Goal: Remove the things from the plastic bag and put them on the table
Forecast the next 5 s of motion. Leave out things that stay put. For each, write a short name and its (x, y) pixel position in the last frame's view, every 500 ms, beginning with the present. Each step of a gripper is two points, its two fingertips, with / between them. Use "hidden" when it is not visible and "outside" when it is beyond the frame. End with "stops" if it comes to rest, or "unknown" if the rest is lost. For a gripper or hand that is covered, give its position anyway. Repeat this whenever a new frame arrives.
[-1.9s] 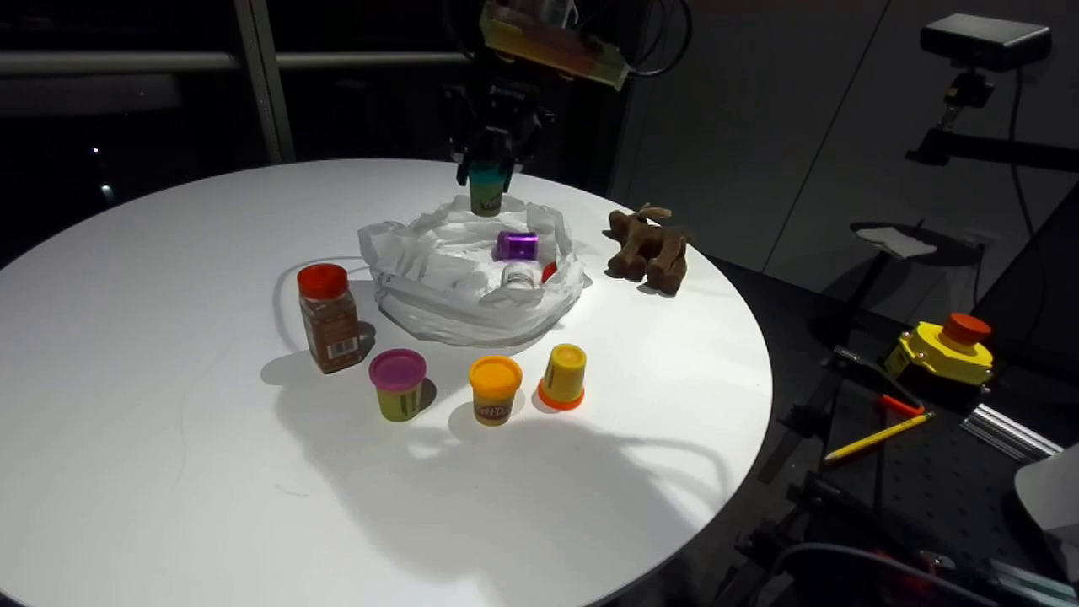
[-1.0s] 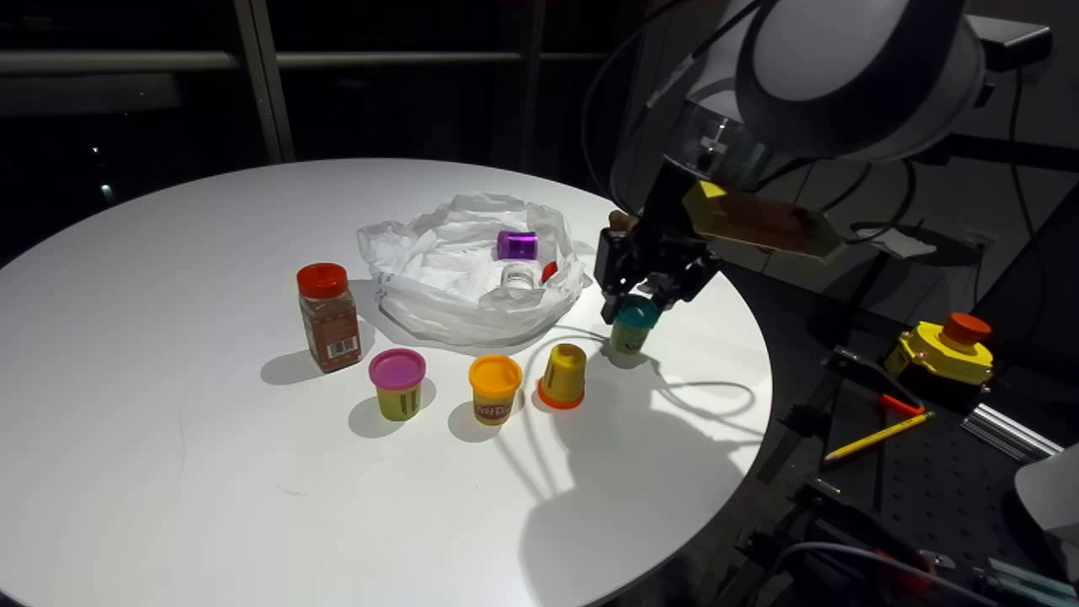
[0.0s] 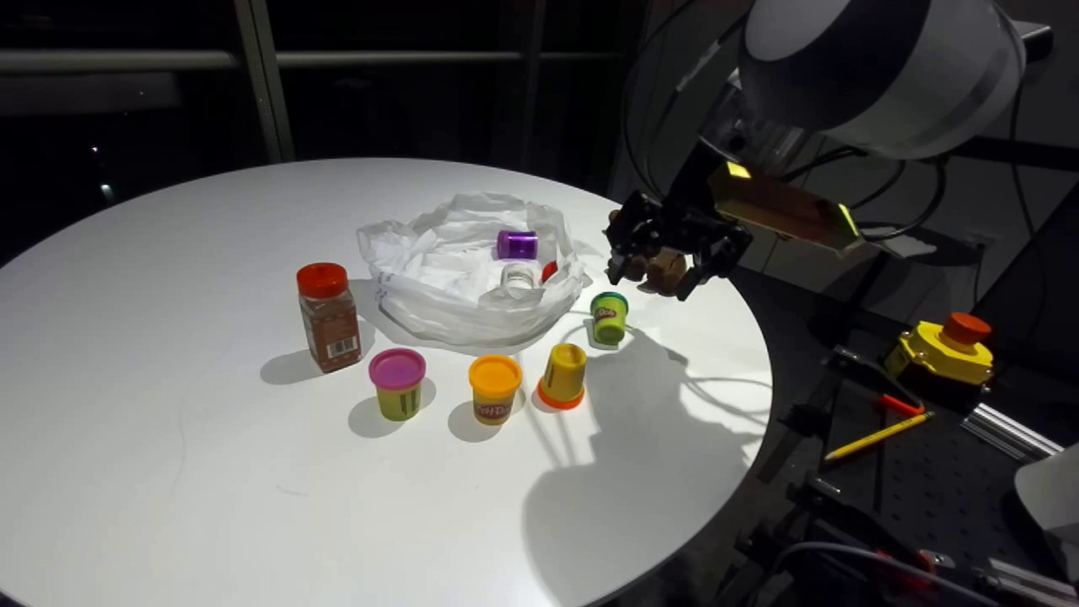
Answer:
green play-doh tub with teal lid: (609, 319) (605, 318) (601, 317) (605, 318) (633, 323) (621, 321) stops
purple plastic toy: (518, 246) (518, 246) (518, 246) (518, 246) (518, 246) (518, 246) (518, 246) (516, 245) (507, 232) (519, 212) (578, 218)
gripper: (675, 298)/(614, 284) (640, 234)/(579, 212) (554, 146)/(490, 107) (528, 205)/(469, 178) (536, 249)/(482, 229) (540, 254)/(493, 235) (531, 257)/(489, 238) (535, 251)/(500, 234) (524, 252)/(505, 242) (526, 211)/(501, 201) (607, 223)/(577, 215)

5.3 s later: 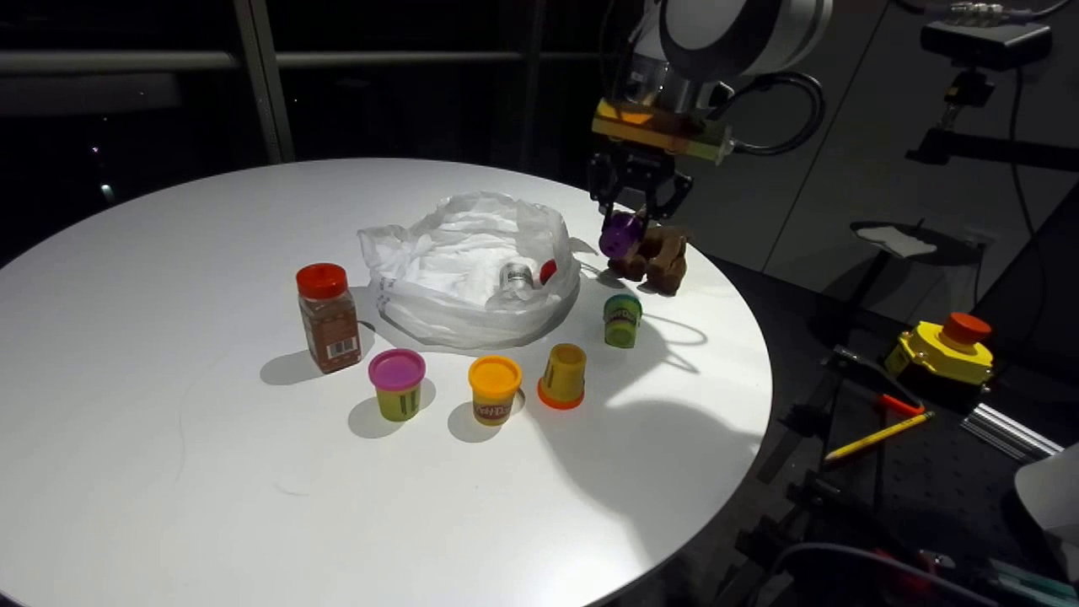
purple plastic toy: (620, 234) (613, 232) (604, 240) (596, 253) (606, 258) stops
gripper: (636, 239)/(607, 231) (629, 234)/(603, 228) (609, 237)/(583, 233) (608, 251)/(582, 251) (623, 252)/(594, 256) (632, 213)/(581, 219) (585, 160)/(524, 154) (534, 217)/(469, 200) (532, 260)/(471, 243) (538, 279)/(476, 263) (533, 302)/(491, 293)

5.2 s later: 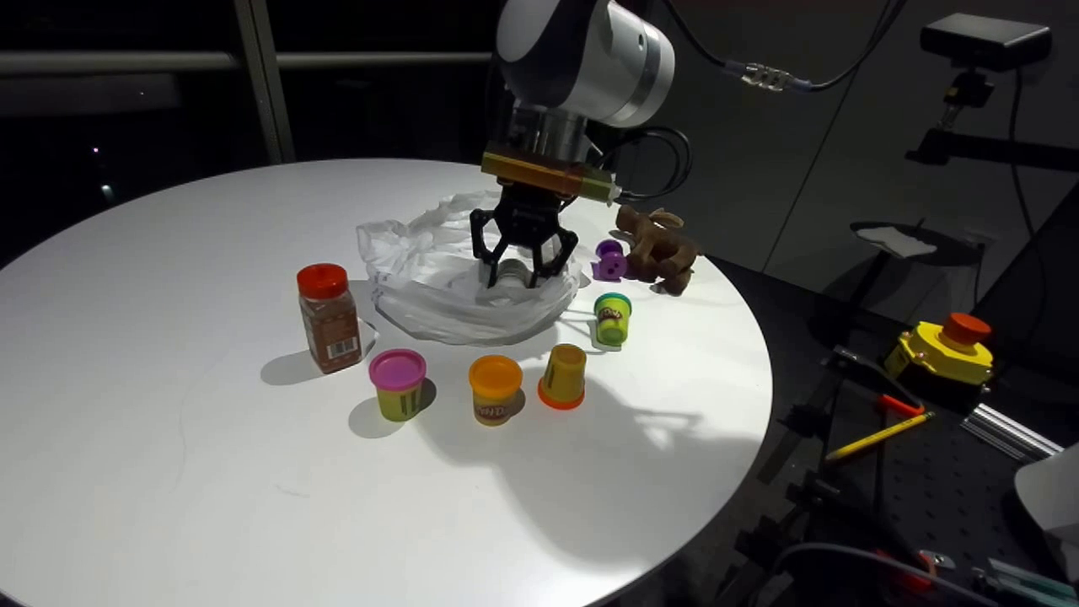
small white bottle: (513, 280) (511, 223) (583, 212) (671, 238) (684, 254) (643, 279) (619, 283) stops
gripper: (526, 300)/(495, 293) (513, 226)/(480, 215) (604, 229)/(569, 219) (690, 249)/(654, 242) (696, 255)/(664, 253) (649, 298)/(621, 299) (643, 263)/(589, 263) (611, 174)/(546, 159) (530, 186)/(465, 161) (540, 245)/(483, 227) (577, 259)/(523, 244)

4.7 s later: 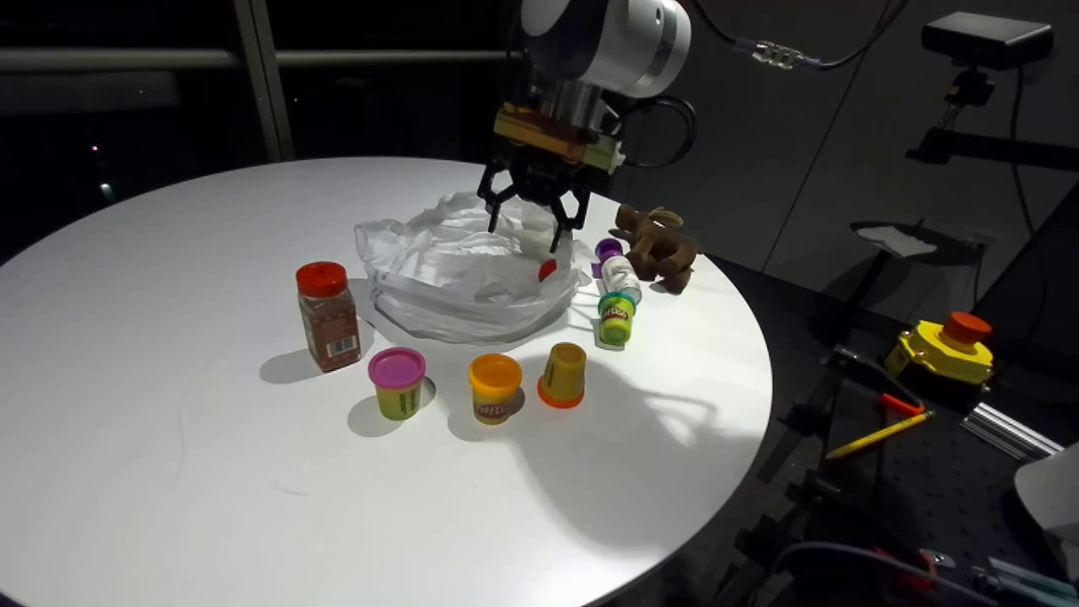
red toy strawberry: (550, 275) (553, 275) (554, 275) (555, 275) (553, 273) (536, 240) (562, 245) (607, 288) (613, 329) (620, 356) (628, 368)
gripper: (551, 251)/(495, 234) (587, 265)/(532, 251) (583, 265)/(528, 250) (578, 274)/(522, 261) (567, 284)/(540, 278) (552, 254)/(524, 247) (553, 218)/(516, 207) (640, 310)/(600, 309) (652, 344)/(616, 349) (630, 364)/(598, 371) (632, 306)/(568, 317)

